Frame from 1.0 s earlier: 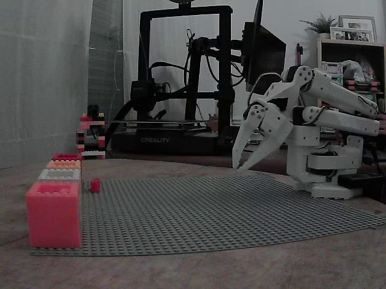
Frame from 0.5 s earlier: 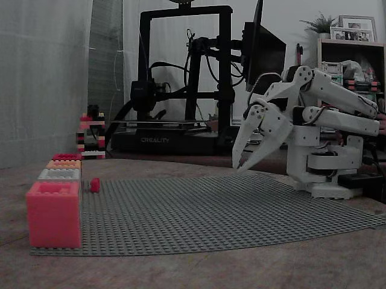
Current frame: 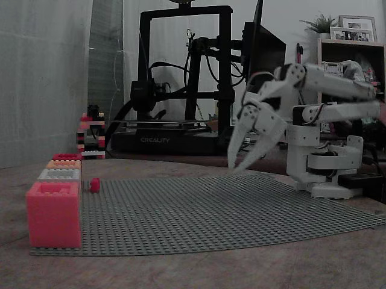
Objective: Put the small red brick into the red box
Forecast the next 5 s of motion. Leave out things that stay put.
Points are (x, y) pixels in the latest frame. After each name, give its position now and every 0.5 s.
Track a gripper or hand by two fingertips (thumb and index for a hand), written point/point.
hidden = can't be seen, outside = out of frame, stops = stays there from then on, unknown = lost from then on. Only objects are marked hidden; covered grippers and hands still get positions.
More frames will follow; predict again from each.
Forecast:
small red brick: (95, 185) (95, 185) (95, 185) (95, 185) (94, 185) (94, 185) (94, 185) (96, 185) (98, 181) (86, 162) (73, 142)
human hand on the right: (381, 105)/(377, 112) (352, 89)/(350, 95) (347, 91)/(343, 98) (342, 94)/(337, 101) (341, 95)/(335, 102) (340, 97)/(335, 104) (339, 98)/(334, 105) stops
gripper: (233, 172)/(233, 172) (164, 152)/(157, 150) (117, 160)/(105, 156) (108, 172)/(97, 168) (105, 180)/(94, 176) (103, 186)/(94, 182) (103, 188)/(92, 183) (104, 189)/(96, 186) (104, 190)/(100, 188) (86, 140)/(83, 138) (74, 140)/(72, 137)

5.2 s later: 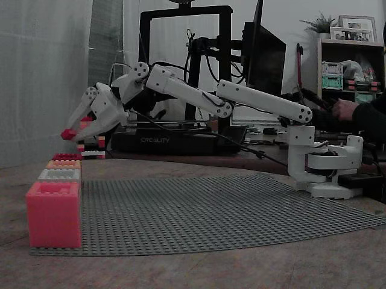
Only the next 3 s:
human hand on the right: (338, 100)/(333, 107) (345, 95)/(341, 102) (353, 88)/(351, 95) (371, 105)/(369, 110) (381, 116)/(378, 121) (382, 119)/(378, 124) (372, 138)/(366, 134)
gripper: (70, 140)/(68, 137) (71, 150)/(66, 142) (94, 137)/(94, 137) (211, 162)/(211, 162) (239, 177)/(239, 177) (237, 171)/(237, 171) (237, 171)/(237, 171)

